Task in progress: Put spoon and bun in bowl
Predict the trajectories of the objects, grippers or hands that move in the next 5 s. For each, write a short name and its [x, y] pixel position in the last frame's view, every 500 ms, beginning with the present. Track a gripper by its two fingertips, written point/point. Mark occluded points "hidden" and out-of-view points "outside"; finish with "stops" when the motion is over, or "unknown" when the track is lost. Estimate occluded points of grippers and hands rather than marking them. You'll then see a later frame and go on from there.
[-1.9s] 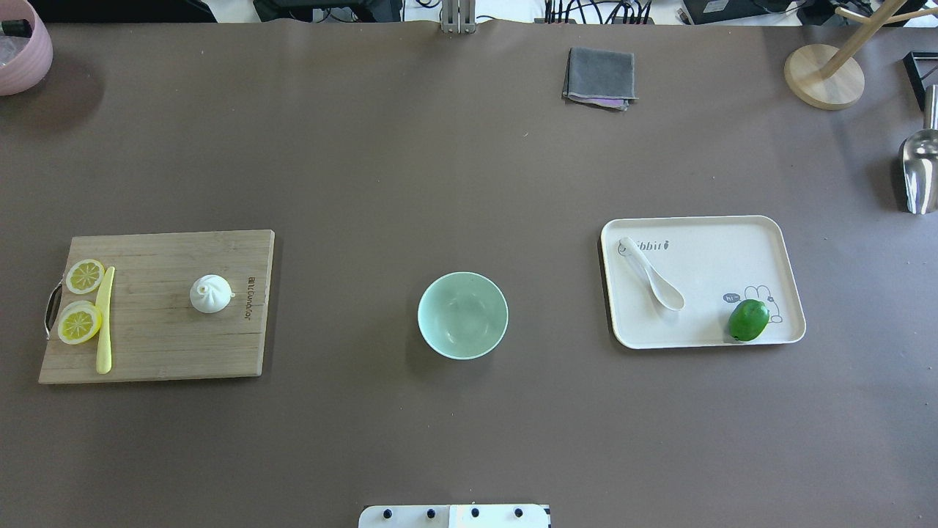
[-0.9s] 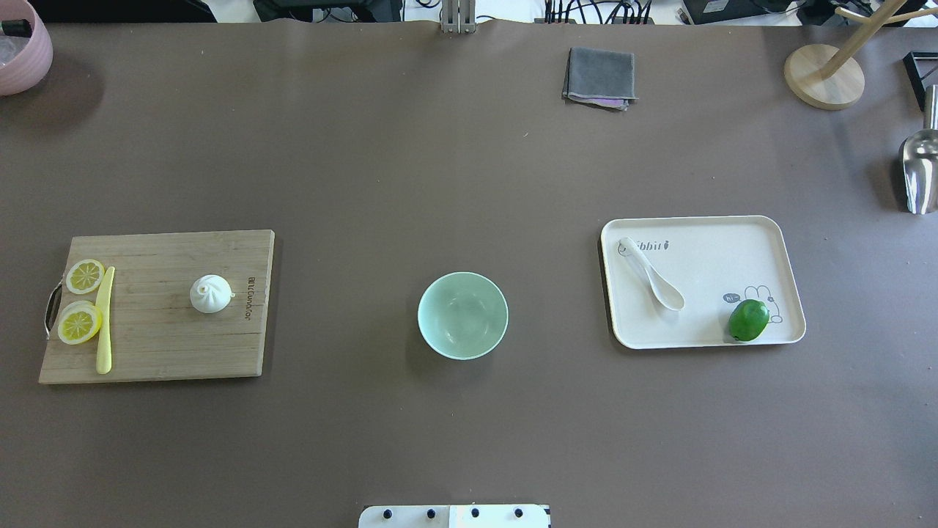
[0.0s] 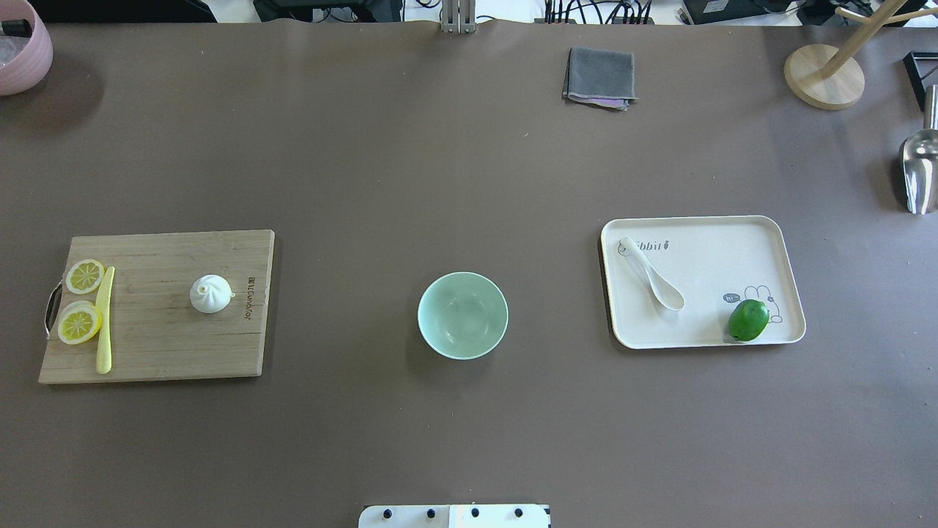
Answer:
white ceramic spoon: [657, 279] [657, 279] [657, 279] [657, 279] [657, 279] [653, 280] [645, 275] [592, 259] [502, 270] [471, 296] hidden
robot's right gripper: outside [865, 169]/[919, 148] [669, 215]/[720, 196] [630, 261]/[676, 239] [627, 272]/[668, 252] [630, 265]/[640, 260] [627, 261]/[634, 257] [589, 236]/[597, 234] [501, 238]/[510, 240] [475, 264]/[484, 268] [463, 259]/[495, 274]

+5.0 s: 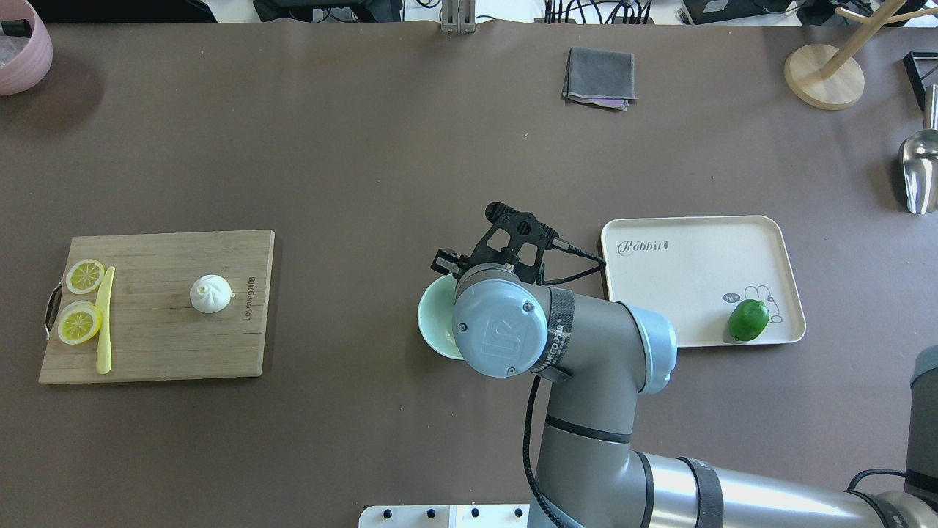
white steamed bun: [211, 293] [211, 293] [211, 293] [211, 293] [211, 293] [211, 293] [211, 293] [211, 293] [233, 287] [313, 270] [395, 297]
robot's left gripper: outside outside [17, 180]/[73, 190] [135, 245]/[192, 253] [182, 261]/[236, 269] [189, 275]/[242, 284] [193, 286]/[241, 295] [198, 289]/[234, 296] [226, 284]/[238, 286] [315, 263]/[326, 263] [422, 293]/[432, 293]
robot's right gripper: [463, 259]/[495, 274] [486, 213]/[547, 231] [638, 164]/[702, 166] [823, 155]/[884, 144] [887, 169]/outside stops

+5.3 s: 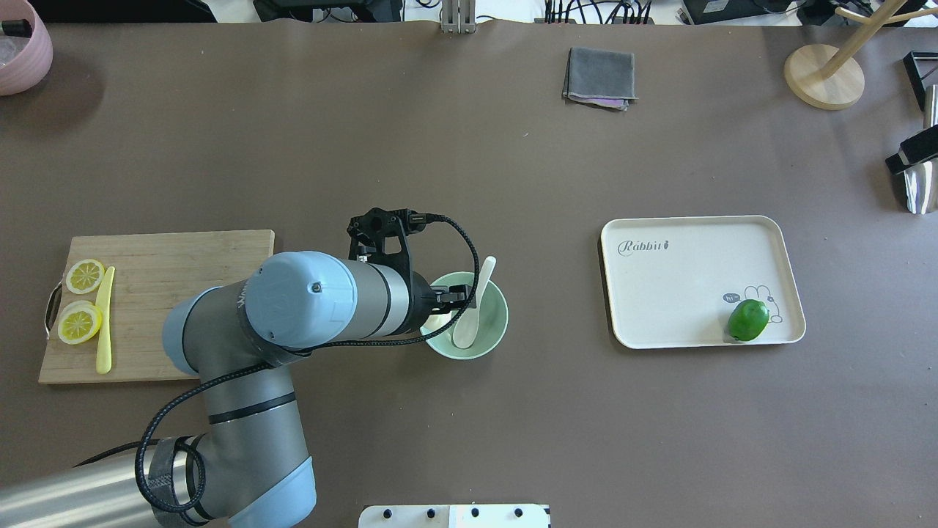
robot's left gripper: [430, 302]/[461, 300] [398, 284]/[455, 278] [200, 218]/[254, 225] outside outside outside outside outside stops
robot's right gripper: [890, 168]/outside [891, 169]/outside [908, 187]/outside outside outside outside outside outside outside outside outside

